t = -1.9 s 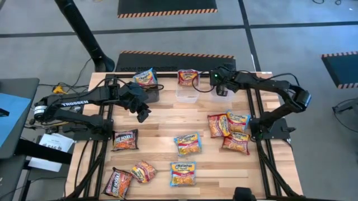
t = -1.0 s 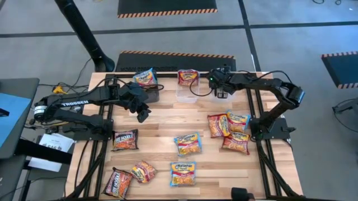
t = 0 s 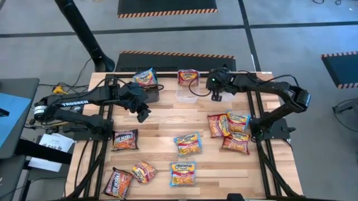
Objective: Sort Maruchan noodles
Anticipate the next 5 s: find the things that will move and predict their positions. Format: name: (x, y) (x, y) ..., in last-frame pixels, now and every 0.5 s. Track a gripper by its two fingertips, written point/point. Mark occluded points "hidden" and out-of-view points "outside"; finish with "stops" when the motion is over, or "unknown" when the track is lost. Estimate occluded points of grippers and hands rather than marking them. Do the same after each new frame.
robot's left gripper: (149, 107)/(151, 111) (149, 107)/(151, 111) (149, 107)/(151, 111) (149, 107)/(151, 111) (149, 107)/(151, 111) (149, 107)/(151, 111) (149, 107)/(151, 111) (145, 109)/(147, 112) (145, 108)/(148, 113) (152, 110)/(154, 115) (151, 125)/(152, 130)
robot's right gripper: (212, 85)/(213, 81) (212, 86)/(213, 83) (213, 86)/(214, 83) (212, 86)/(213, 83) (212, 88)/(212, 85) (212, 88)/(212, 84) (209, 84)/(210, 81) (211, 90)/(212, 86) (212, 98)/(213, 95) (209, 103)/(210, 99) (210, 103)/(211, 99)

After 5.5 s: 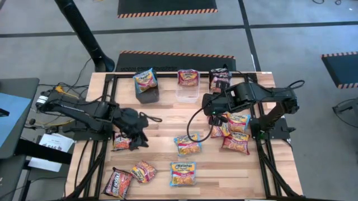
red Maruchan noodle packet: (144, 172) (144, 172) (144, 172) (145, 173) (147, 173) (148, 174) (151, 165) (153, 156) (156, 147) (159, 141) (160, 141)
robot's left gripper: (148, 141)/(148, 146) (140, 157)/(141, 162) (139, 163)/(141, 169) (139, 162)/(142, 168) (142, 163)/(144, 169) (146, 165)/(146, 168) (149, 163)/(149, 163) (150, 153)/(150, 153) (155, 139)/(155, 139) (160, 132)/(160, 132) (162, 132)/(162, 135)
robot's right gripper: (210, 105)/(211, 101) (210, 106)/(211, 101) (208, 105)/(209, 101) (208, 105)/(209, 101) (207, 105)/(208, 101) (207, 105)/(208, 101) (207, 105)/(208, 101) (204, 97)/(206, 93) (206, 91)/(208, 87) (207, 85)/(210, 81) (206, 94)/(208, 91)

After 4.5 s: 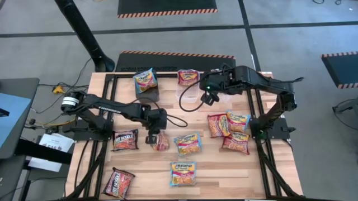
robot's left gripper: (160, 132)/(160, 132) (162, 132)/(162, 135) (163, 127)/(162, 131) (150, 120)/(150, 124) (142, 112)/(143, 117) (142, 111)/(142, 115) stops
robot's right gripper: (207, 85)/(210, 81) (206, 94)/(208, 91) (204, 104)/(206, 100) (197, 112)/(199, 105) (179, 116)/(179, 107) (167, 119)/(166, 110) (167, 123)/(166, 113) (159, 128)/(158, 119) (158, 136)/(157, 127) (159, 139)/(158, 131) (161, 140)/(161, 133)

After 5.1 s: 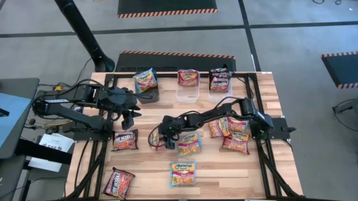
red Maruchan noodle packet: (158, 140) (158, 138) (169, 122) (180, 107) (189, 100) (191, 82) (189, 78) (187, 77) (187, 77) (187, 77) (188, 85)
robot's right gripper: (162, 139)/(162, 133) (162, 136)/(162, 135) (166, 119)/(166, 118) (181, 102)/(181, 101) (195, 100)/(196, 99) (191, 82)/(192, 82) (191, 77)/(191, 77) (194, 75)/(194, 74) (194, 75)/(195, 75) (192, 75)/(197, 75) (189, 79)/(195, 78)

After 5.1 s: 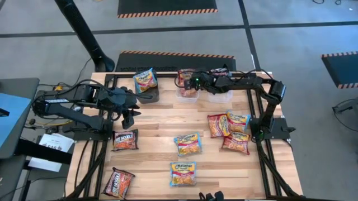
robot's right gripper: (189, 80)/(195, 79) (191, 77)/(196, 74) (188, 95)/(190, 91) (188, 123)/(188, 117) (185, 142)/(182, 135) (188, 155)/(184, 146) (192, 149)/(188, 139) (192, 149)/(189, 140) (193, 150)/(189, 142) (193, 148)/(190, 140) (192, 147)/(192, 146)

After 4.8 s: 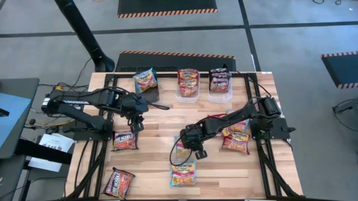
blue Maruchan noodle packet: (185, 145) (185, 143) (178, 136) (173, 126) (169, 122) (164, 119) (163, 118) (163, 118) (160, 113) (155, 106) (152, 92)
robot's left gripper: (143, 114)/(144, 119) (143, 114)/(144, 119) (140, 110)/(143, 116) (151, 113)/(155, 117) (154, 113)/(157, 117) (154, 114)/(157, 118) (155, 115)/(157, 119) (156, 117)/(156, 117) (155, 114)/(155, 114) (150, 105)/(150, 105) (146, 92)/(146, 92)
robot's right gripper: (193, 148)/(191, 144) (190, 146)/(190, 146) (186, 137)/(186, 137) (179, 127)/(179, 127) (174, 122)/(174, 122) (170, 120)/(170, 120) (168, 120)/(168, 120) (168, 120)/(168, 120) (171, 118)/(170, 114) (184, 111)/(185, 106) (200, 101)/(202, 96)

